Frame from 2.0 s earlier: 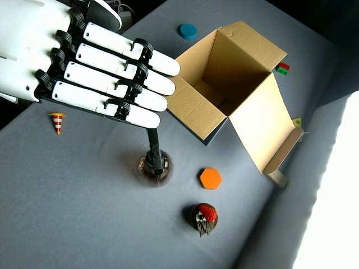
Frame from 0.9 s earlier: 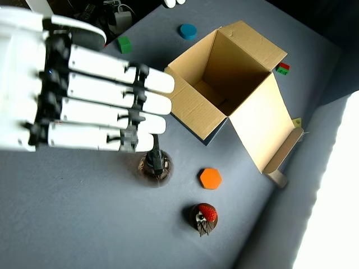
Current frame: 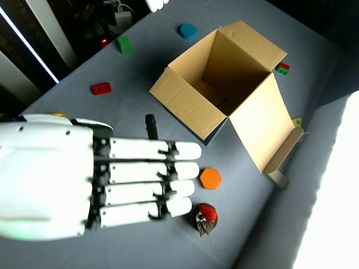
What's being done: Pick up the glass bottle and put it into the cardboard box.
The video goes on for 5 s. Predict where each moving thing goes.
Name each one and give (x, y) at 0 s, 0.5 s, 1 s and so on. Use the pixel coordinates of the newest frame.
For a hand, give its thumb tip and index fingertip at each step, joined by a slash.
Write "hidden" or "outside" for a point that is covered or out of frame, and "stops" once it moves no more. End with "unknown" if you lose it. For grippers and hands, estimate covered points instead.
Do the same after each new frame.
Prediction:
glass spray bottle with black nozzle: (155, 159) (155, 159) (155, 159) (155, 159) (155, 159) (155, 159) (155, 159) (158, 160) (161, 151) (164, 142) (171, 122)
left robot hand: (111, 132)/(199, 151) (110, 131)/(193, 133) (109, 133)/(188, 129) (125, 144)/(199, 140) (134, 154)/(203, 152) (140, 156)/(206, 155) (140, 155)/(206, 155) (145, 157)/(178, 159) (138, 139)/(178, 141) (130, 120)/(178, 123) (134, 95)/(185, 96)
right robot hand: (95, 0)/(153, 11) (98, 0)/(158, 22) (92, 11)/(154, 34) (82, 26)/(140, 47) (81, 37)/(137, 53) (93, 43)/(147, 54) (96, 46)/(148, 58) (103, 53)/(150, 65) (106, 59)/(153, 69) (109, 64)/(156, 73) (112, 68)/(158, 76)

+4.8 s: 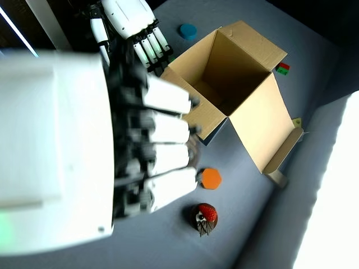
glass spray bottle with black nozzle: (165, 136) (179, 101) (192, 65) (207, 44) (224, 46) (224, 55) (224, 64) (225, 67) (221, 71) (211, 72) (209, 71)
left robot hand: (126, 109)/(178, 112) (146, 73)/(194, 72) (165, 36)/(209, 31) (186, 16)/(226, 10) (208, 22)/(245, 18) (211, 30)/(247, 26) (215, 37)/(248, 33) (217, 37)/(250, 35) (214, 33)/(258, 28) (204, 22)/(263, 22) (158, 49)/(218, 73)
right robot hand: (111, 68)/(158, 75) (112, 68)/(159, 76) (113, 69)/(159, 77) (115, 69)/(160, 77) (117, 68)/(162, 76) (120, 69)/(163, 76) (123, 69)/(164, 77) (123, 69)/(164, 77) (123, 68)/(164, 76) (121, 67)/(162, 75) (114, 46)/(162, 62)

